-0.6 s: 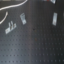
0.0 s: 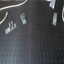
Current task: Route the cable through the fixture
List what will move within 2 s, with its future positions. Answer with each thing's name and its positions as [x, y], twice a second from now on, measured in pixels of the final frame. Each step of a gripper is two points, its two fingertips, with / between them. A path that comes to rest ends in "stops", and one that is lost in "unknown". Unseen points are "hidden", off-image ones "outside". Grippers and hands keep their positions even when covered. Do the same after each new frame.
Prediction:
white cable with red marking: [57, 1] [57, 4] [56, 7] [54, 8] [52, 10]
robot gripper: outside outside [57, 9]/[57, 7] [55, 11]/[56, 9] [52, 13]/[52, 11]

